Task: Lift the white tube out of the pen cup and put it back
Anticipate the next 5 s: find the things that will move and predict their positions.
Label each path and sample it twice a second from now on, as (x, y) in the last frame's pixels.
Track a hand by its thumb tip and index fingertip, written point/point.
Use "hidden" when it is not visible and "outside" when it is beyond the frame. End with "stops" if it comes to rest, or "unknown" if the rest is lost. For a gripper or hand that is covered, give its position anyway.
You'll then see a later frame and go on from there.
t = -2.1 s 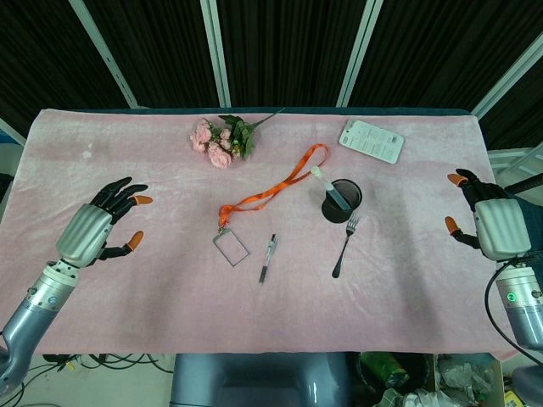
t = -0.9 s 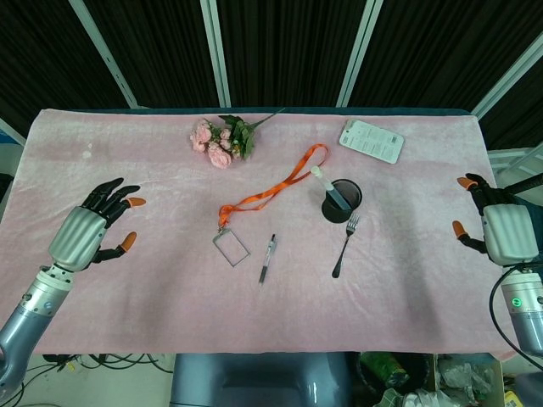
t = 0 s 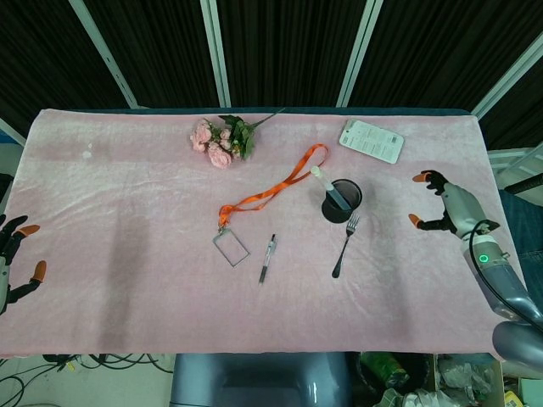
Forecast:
translucent tube with white cap: (332, 190) (332, 190) (332, 190) (332, 190) (332, 190) (332, 190) (331, 190) (331, 189) (333, 187) (329, 180) (343, 143)
left robot hand: (43, 261)/(39, 227) (46, 262)/(42, 228) (44, 260)/(37, 224) (40, 259)/(32, 222) (39, 258)/(31, 221) (38, 257)/(30, 221) (36, 256)/(27, 220) stops
right robot hand: (410, 215)/(413, 179) (370, 198)/(372, 176) (342, 195)/(345, 175) (333, 192)/(336, 175) (332, 193)/(336, 181) (329, 196)/(333, 184) (327, 196)/(332, 185) (327, 193)/(333, 183) (330, 191)/(334, 180) (326, 186)/(330, 174) (336, 153)/(339, 140)

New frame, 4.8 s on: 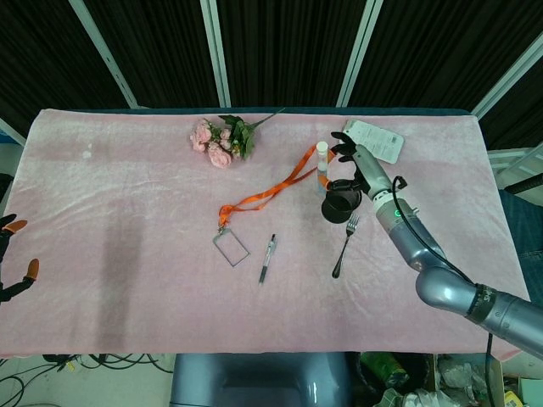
translucent tube with white cap: (322, 168) (373, 107) (366, 159) (366, 193) (377, 144) (382, 153) (364, 192) (396, 150) (396, 164) (370, 203) (385, 185)
left robot hand: (36, 259)/(26, 222) (34, 261)/(25, 223) (33, 261)/(23, 223) (32, 261)/(22, 222) (33, 262)/(22, 224) (31, 262)/(21, 224) (30, 261)/(19, 223) stops
right robot hand: (320, 176)/(325, 163) (361, 119)/(361, 105) (356, 170)/(356, 155) (367, 199)/(366, 187) (366, 155)/(367, 142) (372, 165)/(372, 151) (364, 198)/(364, 186) (384, 161)/(384, 147) (390, 172)/(385, 159) (372, 210)/(372, 197) (385, 191)/(385, 178)

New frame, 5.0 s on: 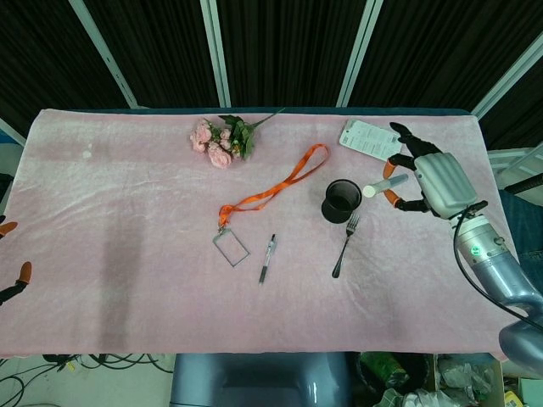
translucent tube with white cap: (385, 185) (443, 148) (423, 149) (385, 161) (360, 167) (353, 175) (351, 183) (347, 188) (344, 192) (340, 197) (337, 200)
left robot hand: (29, 262)/(17, 223) (30, 262)/(18, 223) (28, 262)/(16, 223) (28, 262)/(16, 223) (27, 261)/(15, 222) (22, 260)/(10, 221) (19, 259)/(5, 220) (18, 259)/(3, 220) (19, 259)/(4, 220) (17, 259)/(2, 219) (14, 258)/(0, 218)
right robot hand: (385, 191)/(385, 178) (428, 159)/(428, 143) (414, 159)/(412, 145) (382, 171)/(384, 157) (358, 175)/(363, 161) (350, 182)/(355, 169) (348, 189)/(353, 176) (344, 195)/(349, 182) (341, 199)/(346, 187) (338, 203)/(342, 192) (335, 205)/(339, 194)

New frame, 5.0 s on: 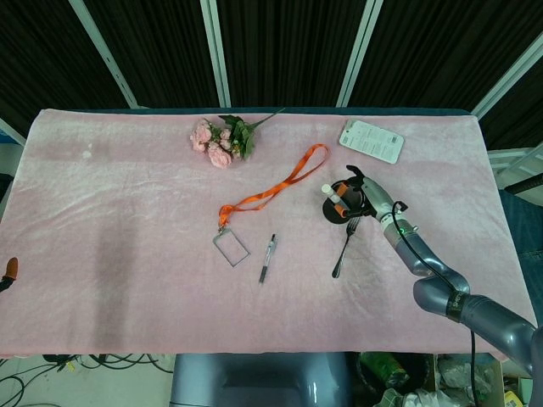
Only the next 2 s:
right robot hand: (335, 205)/(339, 194) (339, 203)/(337, 193) (352, 193)/(350, 177) (397, 195)/(403, 156) (451, 252)/(467, 201)

